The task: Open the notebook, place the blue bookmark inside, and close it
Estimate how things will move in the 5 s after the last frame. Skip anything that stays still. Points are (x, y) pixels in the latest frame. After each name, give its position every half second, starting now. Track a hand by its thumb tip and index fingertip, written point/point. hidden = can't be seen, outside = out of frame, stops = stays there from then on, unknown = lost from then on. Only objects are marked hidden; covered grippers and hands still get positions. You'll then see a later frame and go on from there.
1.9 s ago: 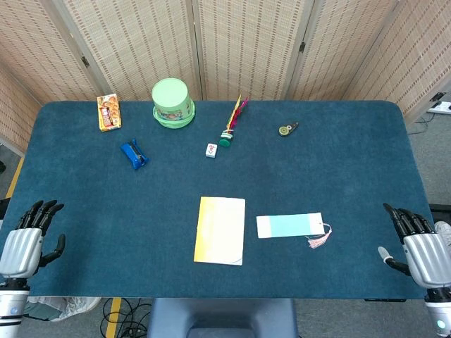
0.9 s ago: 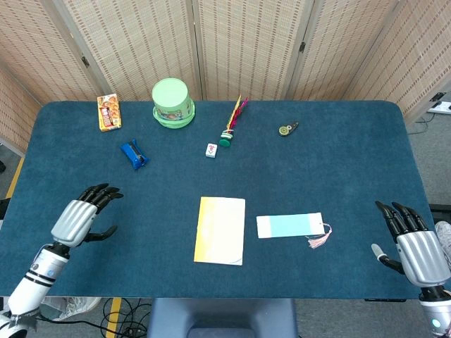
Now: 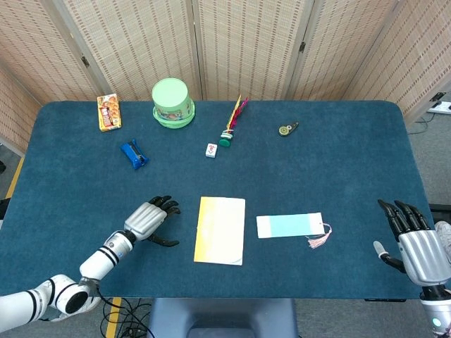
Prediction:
yellow and white notebook: (220, 230) (220, 230) (220, 230) (221, 230) (229, 233) stops
left robot hand: (178, 242)/(180, 212) (190, 247)/(191, 218) (197, 251)/(198, 220) (197, 250)/(197, 219) (203, 255)/(204, 223) (195, 245)/(197, 211) (156, 232)/(160, 195) (130, 224)/(135, 186) (126, 224)/(129, 186) (125, 225)/(128, 187) (124, 226)/(126, 188)
right robot hand: (375, 242)/(378, 200) (375, 242)/(378, 199) (377, 242)/(381, 199) (378, 242)/(383, 199) (376, 243)/(379, 201) (356, 245)/(353, 207) (310, 254)/(294, 227) (274, 256)/(253, 239) (259, 252)/(241, 241) (254, 250)/(236, 241) (249, 249)/(230, 241)

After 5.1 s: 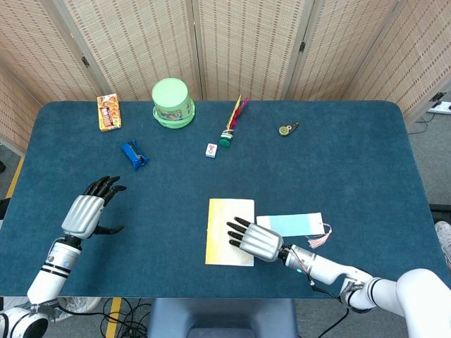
yellow and white notebook: (230, 232) (226, 229) (223, 225) (219, 223) (214, 220) (215, 221) (223, 224) (243, 232) (243, 237) (231, 242) (221, 243)
light blue bookmark with pink tassel: (291, 226) (291, 226) (291, 226) (291, 226) (291, 226) (291, 226) (291, 226) (300, 225) stops
left robot hand: (123, 226)/(126, 188) (123, 227)/(125, 188) (123, 227)/(125, 188) (123, 226)/(125, 188) (122, 225)/(124, 186) (120, 223)/(122, 184) (120, 223)/(121, 183) (120, 223)/(121, 183) (117, 223)/(117, 184) (113, 223)/(113, 184) (111, 224)/(110, 184)
right robot hand: (248, 249)/(229, 242) (245, 248)/(227, 242) (242, 247)/(224, 240) (237, 245)/(221, 239) (229, 244)/(215, 236) (228, 243)/(216, 235) (237, 243)/(228, 234) (255, 249)/(247, 241) (227, 262)/(217, 258) (200, 267)/(188, 266) (185, 265)/(173, 265)

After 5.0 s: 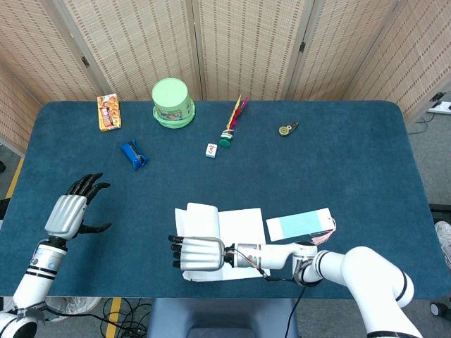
left robot hand: (111, 224)/(110, 184) (109, 224)/(109, 185) (108, 224)/(106, 185) (105, 222)/(104, 183) (106, 221)/(104, 181) (108, 223)/(107, 183) (108, 223)/(107, 183) (104, 223)/(102, 183) (101, 223)/(99, 183) stops
right robot hand: (185, 265)/(173, 265) (178, 257)/(166, 256) (177, 248)/(164, 244) (180, 229)/(160, 220) (256, 223)/(228, 194) (295, 235)/(275, 200) (302, 241)/(286, 210) (304, 240)/(288, 211) (303, 237)/(287, 210) stops

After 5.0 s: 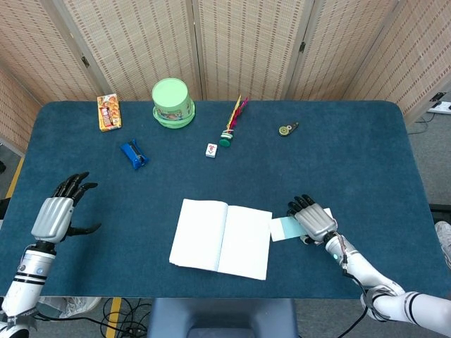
light blue bookmark with pink tassel: (302, 225) (301, 222) (287, 220) (265, 205) (249, 219) (242, 229) (239, 235) (238, 236) (237, 236) (234, 236) (231, 236)
left robot hand: (101, 224)/(98, 184) (101, 224)/(97, 184) (101, 223)/(97, 184) (98, 223)/(94, 183) (92, 224)/(88, 184) (89, 225)/(84, 185) (87, 226)/(82, 186) stops
right robot hand: (302, 237)/(288, 213) (301, 234)/(286, 210) (290, 232)/(270, 211) (270, 217)/(245, 199) (249, 229)/(231, 221) (241, 243)/(224, 242) (239, 248)/(222, 249) (238, 248)/(221, 248) (237, 247)/(220, 247) (234, 245)/(215, 244) (231, 244)/(209, 243)

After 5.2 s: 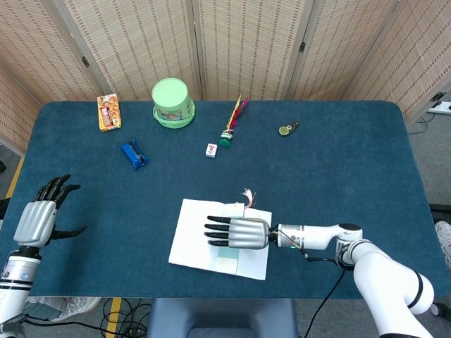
left robot hand: (86, 226)/(80, 186) (87, 226)/(81, 186) (88, 225)/(82, 185) (88, 226)/(83, 185) (90, 225)/(87, 184) (111, 230)/(120, 194) (135, 244)/(154, 214) (149, 251)/(172, 226) (157, 256)/(183, 229) (163, 258)/(190, 230) (169, 261)/(196, 231)
right robot hand: (230, 244)/(208, 242) (229, 246)/(207, 245) (231, 246)/(208, 243) (233, 244)/(207, 241) (247, 234)/(218, 226) (307, 226)/(282, 199) (341, 233)/(325, 196) (347, 239)/(334, 201) stops

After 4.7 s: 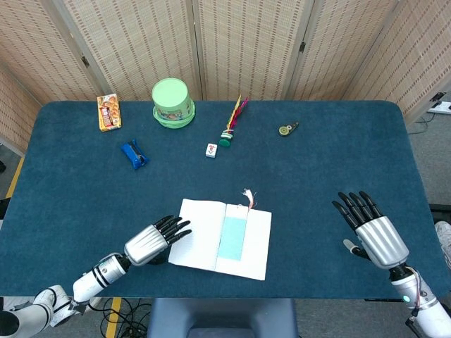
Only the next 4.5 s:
yellow and white notebook: (221, 239) (221, 239) (223, 238) (226, 237) (240, 237) (246, 239) (245, 239) (248, 242) stops
left robot hand: (166, 259)/(192, 231) (171, 262)/(199, 232) (174, 263)/(202, 232) (184, 261)/(209, 235) (206, 257)/(227, 229) (230, 255)/(248, 225) (244, 267)/(265, 236) (258, 264)/(278, 230) (218, 241)/(234, 205) (147, 226)/(150, 188)
right robot hand: (345, 241)/(333, 201) (346, 240)/(335, 201) (347, 239)/(336, 200) (350, 239)/(340, 199) (354, 235)/(346, 195) (359, 235)/(353, 194) (362, 235)/(356, 195) (366, 235)/(362, 195) (366, 238)/(361, 197) (368, 240)/(365, 200)

